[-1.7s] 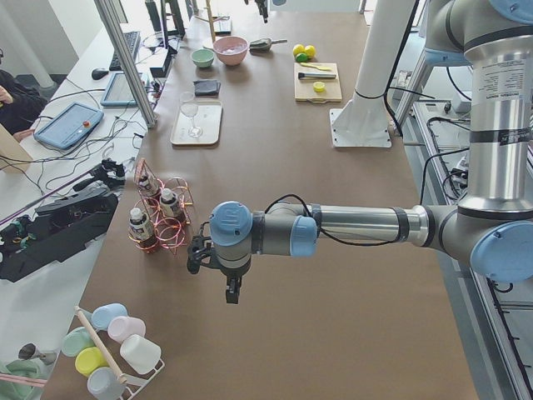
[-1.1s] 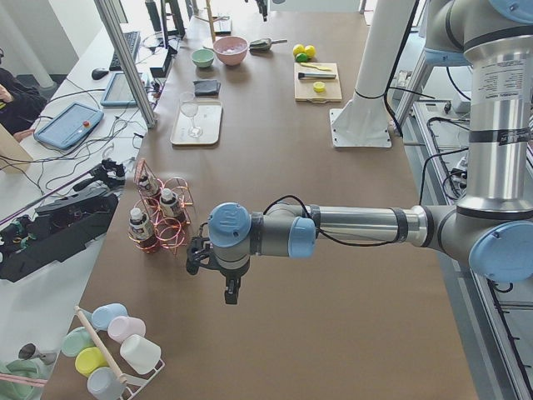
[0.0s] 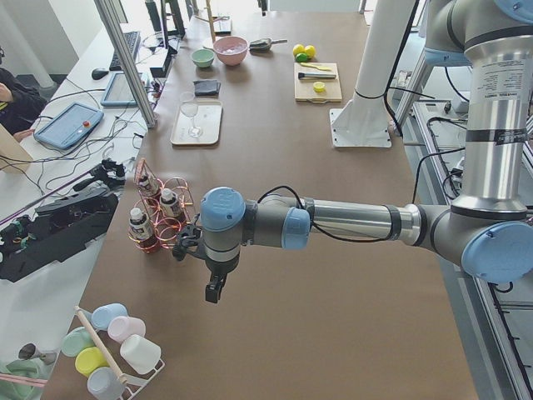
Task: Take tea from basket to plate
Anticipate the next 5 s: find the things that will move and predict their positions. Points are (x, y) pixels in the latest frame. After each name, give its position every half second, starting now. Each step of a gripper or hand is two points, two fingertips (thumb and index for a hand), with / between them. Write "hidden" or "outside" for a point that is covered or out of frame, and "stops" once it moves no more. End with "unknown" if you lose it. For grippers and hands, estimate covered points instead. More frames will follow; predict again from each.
copper wire basket: (162, 212) (162, 212) (162, 212) (162, 212) (162, 212) (162, 212) (162, 212) (162, 212) (162, 212) (163, 212) (184, 185)
tea bottle: (149, 191) (149, 191) (149, 191) (149, 191) (149, 191) (149, 191) (149, 191) (149, 191) (147, 190) (145, 189) (164, 165)
tea bottle: (143, 230) (143, 230) (143, 230) (143, 230) (143, 230) (143, 230) (143, 230) (143, 230) (144, 230) (144, 230) (168, 204)
tea bottle: (172, 208) (172, 208) (172, 208) (172, 208) (172, 208) (172, 208) (172, 208) (172, 208) (173, 207) (173, 205) (193, 179)
left gripper: (211, 302)/(216, 295) (188, 283)/(194, 277) (165, 260)/(174, 256) (146, 216)/(169, 212) (133, 197)/(156, 194) (120, 178)/(143, 175) (114, 168)/(138, 165) (121, 173)/(145, 169) (126, 172)/(141, 169) (130, 170)/(138, 168) (155, 141)/(161, 139)
hand on the right: (28, 131)/(34, 131) (28, 131)/(34, 131) (28, 131)/(34, 131) (28, 131)/(34, 131) (28, 131)/(34, 131) (28, 131)/(34, 131) (28, 131)/(34, 131) (27, 131)/(34, 131) (17, 123)/(20, 128) (6, 115)/(7, 125) (4, 104)/(5, 113)

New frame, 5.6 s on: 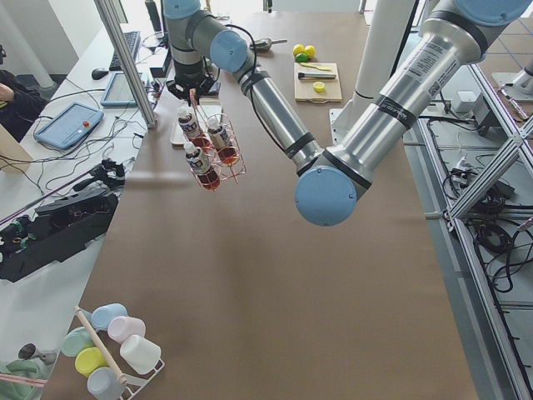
copper wire basket: (213, 148) (227, 138) (240, 128) (252, 120) (261, 116) (268, 115) (275, 115) stops
tea bottle: (192, 130) (209, 119) (227, 109) (241, 101) (250, 97) (257, 95) (263, 95) stops
tea bottle: (202, 166) (214, 153) (227, 140) (238, 130) (247, 125) (256, 123) (263, 122) stops
tea bottle: (222, 142) (236, 133) (250, 124) (261, 116) (269, 111) (277, 110) (283, 109) stops
left gripper: (189, 98)/(196, 97) (209, 89)/(215, 88) (228, 80)/(234, 79) (245, 73)/(251, 72) (255, 70)/(261, 69) (263, 70)/(269, 69) (270, 70)/(276, 69) stops
right gripper: (265, 12)/(272, 12) (265, 12)/(272, 12) (265, 12)/(272, 12) (266, 12)/(272, 12) (266, 12)/(272, 12) (266, 12)/(272, 12) (266, 12)/(272, 12) (266, 12)/(272, 12) (258, 24)/(265, 22) (247, 41)/(255, 35) (238, 57)/(246, 48)
hand on the right: (3, 90)/(6, 96) (3, 88)/(7, 94) (3, 86)/(8, 92) (3, 85)/(8, 91) (3, 85)/(8, 91) (3, 85)/(8, 91) (3, 85)/(8, 91) (3, 90)/(7, 96) (6, 98)/(7, 105) (10, 107)/(7, 114) (14, 115)/(8, 123)

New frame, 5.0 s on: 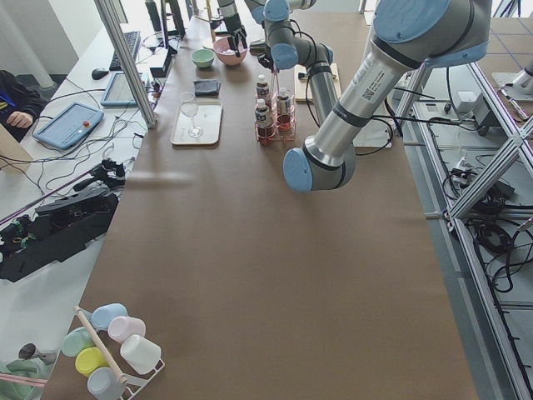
copper wire basket: (275, 115) (275, 115) (275, 115) (275, 115) (275, 115) (275, 113) (274, 110) (274, 107) (273, 105) (260, 112) (241, 124)
tea bottle: (263, 95) (263, 95) (263, 95) (263, 95) (263, 95) (257, 88) (249, 78) (241, 68) (214, 74) (200, 83) (194, 92)
tea bottle: (263, 122) (263, 122) (263, 122) (263, 122) (263, 122) (263, 120) (264, 119) (264, 117) (262, 116) (249, 124) (230, 138)
tea bottle: (283, 109) (283, 109) (283, 109) (283, 109) (283, 109) (283, 108) (283, 105) (282, 103) (281, 102) (268, 108) (250, 120)
left gripper: (272, 71)/(277, 70) (272, 71)/(277, 70) (272, 71)/(277, 70) (272, 71)/(277, 70) (272, 71)/(277, 70) (272, 70)/(277, 69) (272, 69)/(277, 68) (271, 67)/(277, 67) (270, 66)/(275, 65) (255, 70)/(261, 69) (234, 78)/(240, 77)
right gripper: (237, 56)/(246, 47) (245, 65)/(254, 57) (252, 75)/(262, 66) (256, 80)/(265, 72) (259, 81)/(266, 76) (254, 72)/(260, 68) (246, 59)/(252, 56) (238, 47)/(243, 44) (210, 54)/(216, 51) (198, 63)/(203, 60) (192, 73)/(197, 70)

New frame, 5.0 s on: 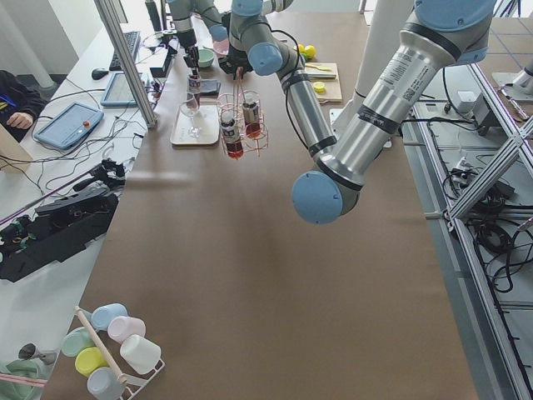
copper wire basket: (242, 122) (218, 155) (194, 189) (174, 212) (163, 213) (158, 213) (159, 212) (161, 212) stops
tea bottle: (232, 136) (205, 172) (177, 208) (155, 232) (142, 231) (135, 231) (136, 230) (140, 230) (144, 230) stops
tea bottle: (252, 118) (228, 151) (205, 184) (186, 208) (175, 210) (169, 211) (170, 210) stops
left gripper: (236, 76)/(242, 75) (205, 110)/(212, 109) (175, 145)/(182, 144) (150, 170)/(158, 169) (138, 174)/(146, 173) (132, 177)/(140, 176) (133, 177)/(141, 175) (129, 176)/(145, 174) (125, 175)/(150, 174) (138, 185)/(160, 182) (160, 200)/(172, 194)
right gripper: (192, 73)/(197, 70) (194, 75)/(198, 72) (196, 78)/(200, 73) (198, 79)/(202, 74) (199, 80)/(203, 75) (202, 76)/(205, 71) (208, 66)/(211, 61) (230, 54)/(232, 50) (255, 43)/(256, 39) (268, 33)/(269, 29) (276, 23)/(276, 20)
hand on the left: outside outside outside outside outside outside outside outside (10, 96)/(15, 102) (9, 91)/(11, 97) (7, 83)/(5, 88)
hand on the right: (14, 115)/(8, 123) (14, 116)/(8, 124) (14, 116)/(8, 125) (14, 117)/(8, 125) (14, 117)/(8, 125) (14, 116)/(7, 124) (13, 114)/(7, 122) (9, 106)/(6, 113) (4, 96)/(6, 102) (4, 91)/(5, 96) (7, 89)/(3, 92)

